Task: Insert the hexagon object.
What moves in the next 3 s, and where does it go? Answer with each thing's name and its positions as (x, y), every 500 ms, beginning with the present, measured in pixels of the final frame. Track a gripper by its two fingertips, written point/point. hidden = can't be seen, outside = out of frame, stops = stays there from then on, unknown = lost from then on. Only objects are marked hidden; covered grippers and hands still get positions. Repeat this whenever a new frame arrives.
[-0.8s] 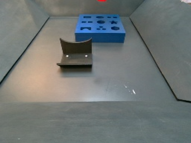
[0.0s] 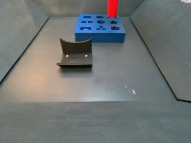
red hexagonal peg: (113, 4) (121, 8) (118, 10) (117, 12) (117, 14) (116, 17) (116, 19)
robot gripper: outside outside outside (113, 0)/(124, 1) (112, 2)/(124, 4) (111, 9)/(123, 11) (111, 13)/(122, 15)

